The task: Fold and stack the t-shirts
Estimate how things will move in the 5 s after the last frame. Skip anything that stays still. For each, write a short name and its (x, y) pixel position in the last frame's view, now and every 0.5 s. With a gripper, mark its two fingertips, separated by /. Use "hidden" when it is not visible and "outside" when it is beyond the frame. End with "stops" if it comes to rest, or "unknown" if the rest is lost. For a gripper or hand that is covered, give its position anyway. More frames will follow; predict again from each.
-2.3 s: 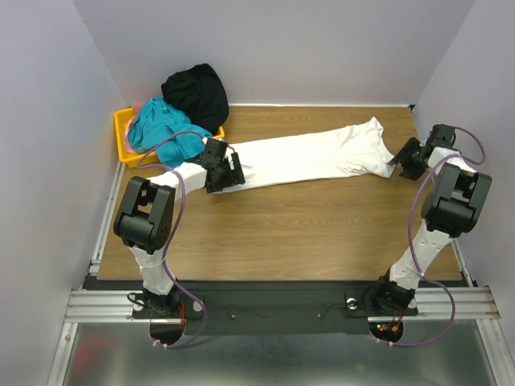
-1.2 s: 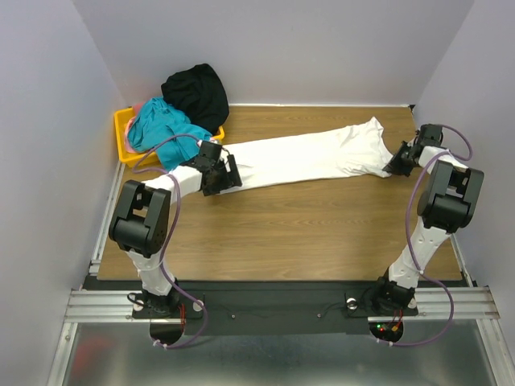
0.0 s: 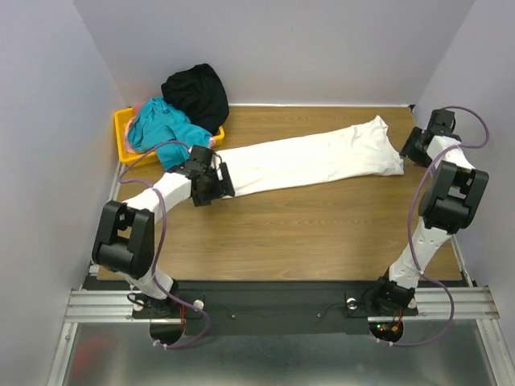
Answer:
white t-shirt: (313, 159) (313, 159) (312, 160) (309, 166) (303, 173) (299, 178) (301, 180) (303, 183) (306, 188) (303, 191) (303, 191)
robot's left gripper: (211, 202)/(234, 194) (233, 166)/(256, 161) (236, 176)/(258, 173) (236, 197)/(258, 194) (246, 230)/(269, 227) (246, 197)/(271, 197) (241, 215)/(264, 217) (254, 224)/(276, 227) (294, 253)/(310, 257) (285, 227)/(306, 230) (257, 235)/(280, 237)
robot's right gripper: (401, 155)/(414, 162) (387, 142)/(402, 150) (367, 157)/(380, 165) (368, 150)/(381, 158) (355, 135)/(367, 143) (351, 129)/(365, 137) (326, 148)/(340, 154) (324, 138)/(337, 145) (304, 134)/(317, 140) (307, 128)/(322, 133) (321, 207)/(338, 213)

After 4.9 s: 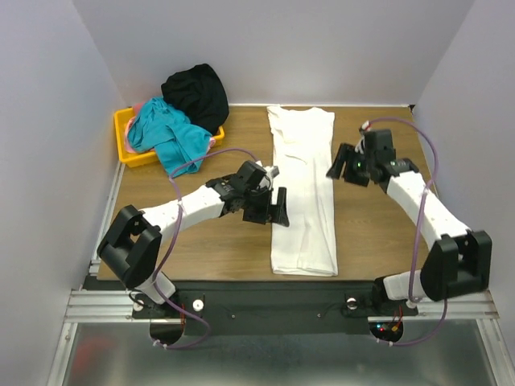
robot's left gripper: (266, 223)/(289, 224) (251, 248)/(274, 247) (256, 264)/(280, 262) (260, 268)/(284, 264) (262, 267)/(286, 261) (263, 268)/(287, 261) (265, 269)/(286, 264) (272, 271)/(286, 270) (274, 274)/(280, 273) (277, 274)/(277, 274) (276, 257)/(277, 257)
robot's right gripper: (325, 175)/(342, 180) (323, 227)/(340, 235) (331, 253)/(347, 262) (332, 263)/(346, 271) (328, 266)/(342, 273) (327, 270)/(335, 273) (329, 272)/(330, 272) (328, 271)/(330, 272) (328, 271)/(330, 272) (329, 262)/(329, 262) (324, 245)/(324, 245)

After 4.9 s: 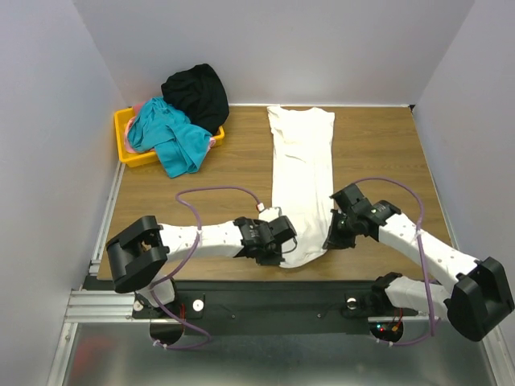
white t-shirt: (303, 186) (303, 174) (303, 167) (303, 161) (303, 156) stops
robot's left gripper: (278, 263)/(278, 263) (271, 230)/(272, 230) (270, 203)/(270, 203) (274, 174)/(275, 174) (277, 162)/(278, 162) (259, 163)/(283, 161) (260, 194)/(284, 192) (259, 198)/(283, 195) (259, 199)/(282, 196) (268, 202)/(284, 200) (272, 200)/(282, 200)
robot's right gripper: (325, 247)/(325, 247) (321, 226)/(321, 226) (324, 196)/(324, 196) (324, 168)/(324, 168) (327, 156)/(327, 156) (321, 146)/(340, 153) (325, 181)/(344, 188) (327, 197)/(340, 202) (332, 203)/(335, 204) stops

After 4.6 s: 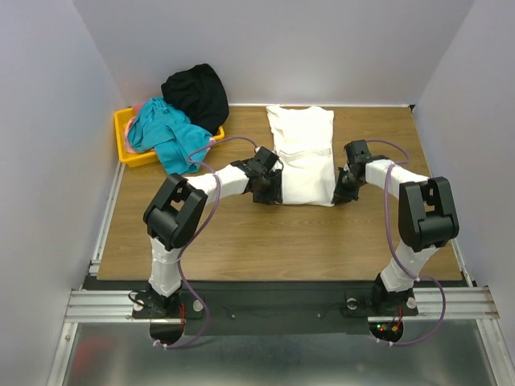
white t-shirt: (303, 155) (305, 157) (306, 158) (304, 174) (302, 192) (301, 207) (304, 207) (304, 201) (301, 197) (299, 195) (295, 195)
robot's left gripper: (269, 202)/(283, 201) (274, 200)/(281, 199) (278, 202)/(278, 202) (280, 220)/(280, 220) (287, 235)/(287, 235) (284, 241)/(284, 241) (277, 217)/(277, 217) (275, 201)/(275, 201) (271, 190)/(271, 190) (265, 184)/(265, 184) (246, 163)/(269, 154)
robot's right gripper: (333, 203)/(334, 203) (331, 203)/(332, 203) (332, 206)/(333, 206) (335, 219)/(336, 220) (343, 227)/(344, 227) (348, 220)/(349, 220) (339, 193)/(340, 193) (332, 173)/(333, 174) (325, 159)/(326, 159) (319, 157)/(320, 157) (308, 126)/(327, 133)

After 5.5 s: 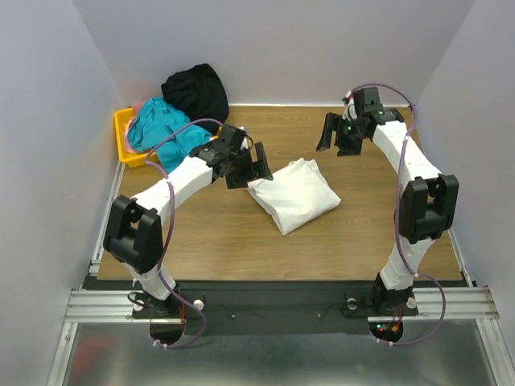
white t-shirt: (295, 195) (295, 195) (296, 196) (296, 195) (294, 194) (293, 194) (290, 194) (290, 188) (313, 161) (349, 149) (378, 139)
robot's left gripper: (249, 186)/(273, 178) (287, 204)/(310, 200) (281, 218)/(304, 215) (272, 218)/(295, 214) (253, 211)/(277, 206) (252, 209)/(274, 204) (257, 206)/(276, 202) (258, 205)/(278, 201) (246, 191)/(268, 186) (240, 197)/(262, 192) (236, 206)/(259, 200)
robot's right gripper: (316, 149)/(335, 154) (316, 172)/(334, 177) (317, 167)/(334, 172) (315, 174)/(331, 179) (313, 183)/(327, 188) (311, 187)/(325, 192) (296, 190)/(309, 194) (292, 197)/(293, 197) (315, 161)/(316, 161) (368, 152)/(369, 152) (392, 140)/(394, 140)

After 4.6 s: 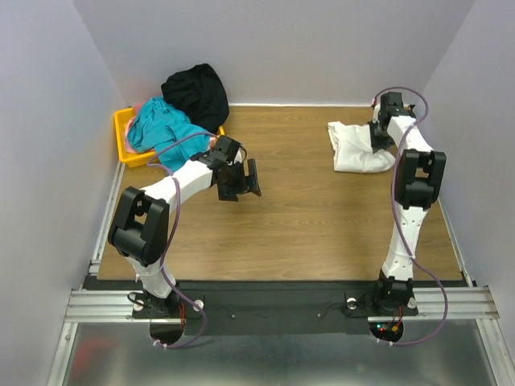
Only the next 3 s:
white t-shirt: (360, 147) (384, 136) (392, 134) stops
robot's left gripper: (238, 200)/(261, 195) (236, 207)/(260, 201) (237, 203)/(261, 197) (233, 186)/(258, 179) (223, 185)/(247, 176) (211, 189)/(235, 178) (209, 192)/(232, 181)
robot's right gripper: (377, 150)/(378, 150) (397, 140)/(399, 140) (396, 135)/(419, 135) (402, 118)/(429, 119) (363, 118)/(387, 123) (317, 191)/(339, 191) (321, 197)/(344, 196)

